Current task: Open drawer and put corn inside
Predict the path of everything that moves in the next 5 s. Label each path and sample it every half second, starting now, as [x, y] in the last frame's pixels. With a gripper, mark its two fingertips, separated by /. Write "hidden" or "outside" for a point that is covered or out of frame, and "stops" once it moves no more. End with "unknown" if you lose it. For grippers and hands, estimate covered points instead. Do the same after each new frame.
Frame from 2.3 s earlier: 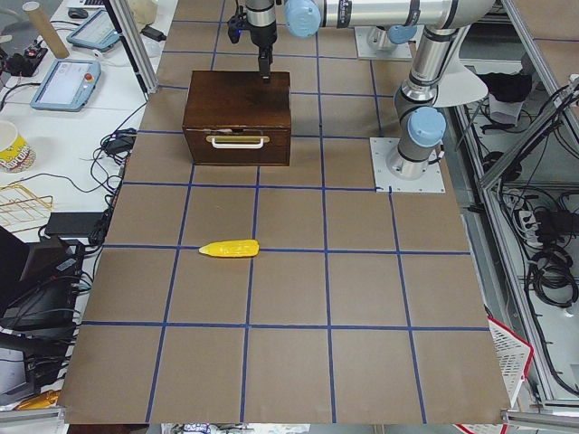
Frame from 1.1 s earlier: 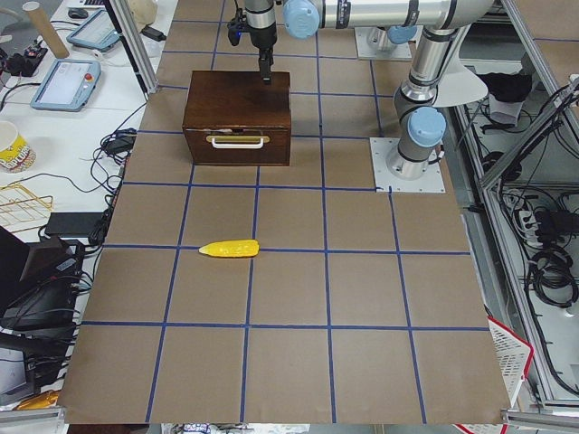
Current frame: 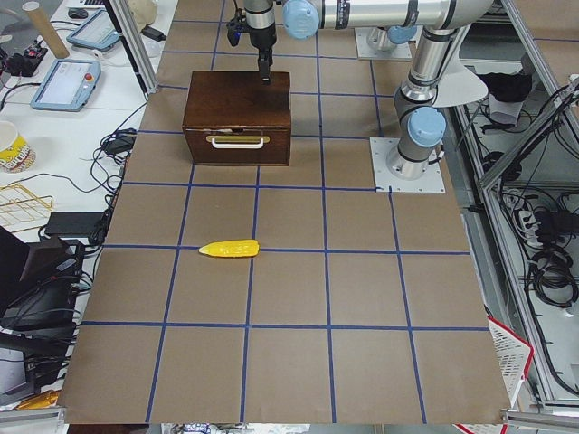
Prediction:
robot's left gripper: [268, 85]/[270, 66] [266, 84]/[268, 65] [261, 89]/[262, 70] [253, 105]/[253, 84] [243, 123]/[245, 100] [234, 146]/[238, 120] [227, 158]/[232, 132] [227, 163]/[231, 137] [231, 166]/[233, 140] [234, 168]/[235, 142] [235, 169]/[236, 143]

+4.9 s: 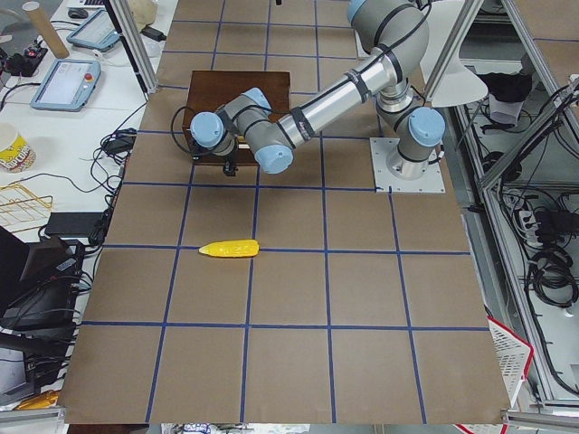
wooden drawer with white handle: [238, 132] [238, 132] [238, 132] [238, 132] [238, 132] [238, 133] [238, 134] [237, 136] [237, 138] [237, 142] [236, 147]
robot's left gripper: [235, 169]/[236, 143] [235, 169]/[236, 143] [236, 170]/[237, 144] [238, 172]/[238, 147] [237, 173]/[237, 148] [237, 176]/[238, 151] [236, 178]/[236, 153] [236, 182]/[236, 156] [234, 183]/[235, 158] [232, 190]/[233, 165] [232, 195]/[233, 169]

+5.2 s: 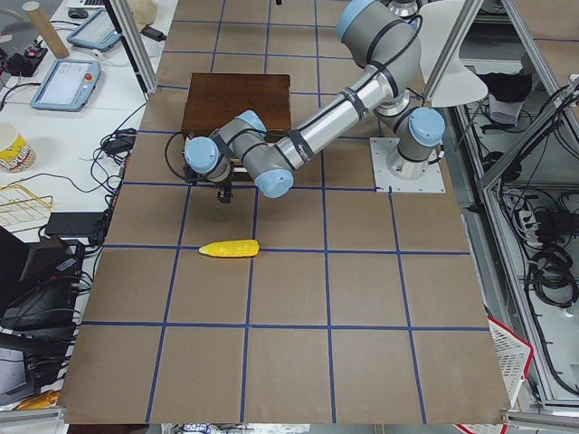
robot's left gripper: [231, 195]/[232, 169] [230, 199]/[232, 173] [229, 203]/[232, 176] [227, 207]/[230, 180] [227, 209]/[231, 183] [222, 208]/[226, 182] [223, 220]/[225, 193] [230, 240]/[230, 213] [234, 253]/[234, 228] [236, 257]/[236, 233] [237, 260]/[237, 237]

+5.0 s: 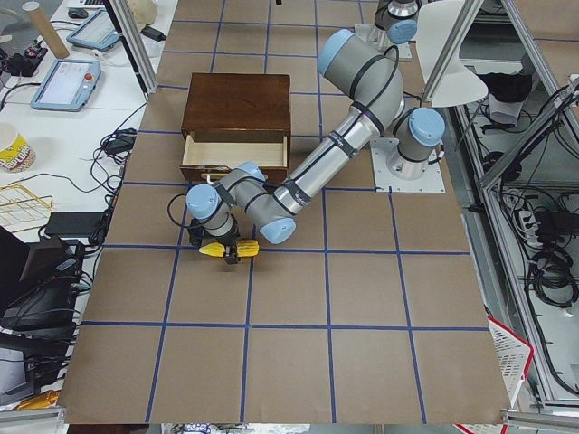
yellow corn cob: [231, 249] [225, 245] [220, 233] [214, 199] [208, 166] [210, 146] [222, 148] [224, 151] [227, 154] stops
robot's left gripper: [237, 260]/[237, 237] [236, 255]/[236, 244] [223, 244]/[224, 232] [210, 205]/[212, 197] [210, 162]/[212, 155] [222, 149]/[222, 142] [231, 153]/[231, 147] [232, 156]/[232, 150] [233, 162]/[233, 145] [233, 161]/[234, 137] [232, 153]/[233, 129]

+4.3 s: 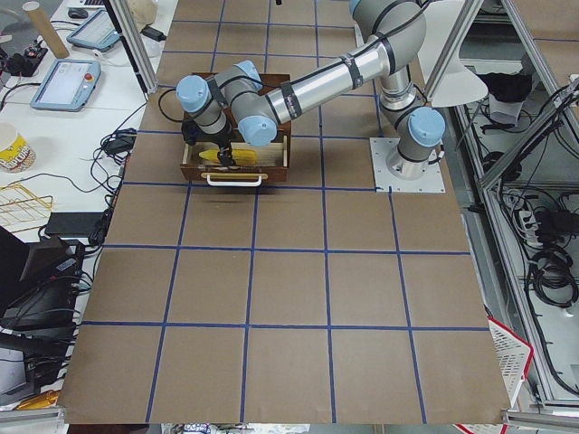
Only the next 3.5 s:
robot's left gripper: [233, 163]/[234, 139] [233, 156]/[234, 132] [229, 142]/[231, 119] [230, 103]/[237, 84] [243, 87]/[248, 69] [259, 85]/[263, 66] [269, 85]/[272, 66] [268, 84]/[271, 65]

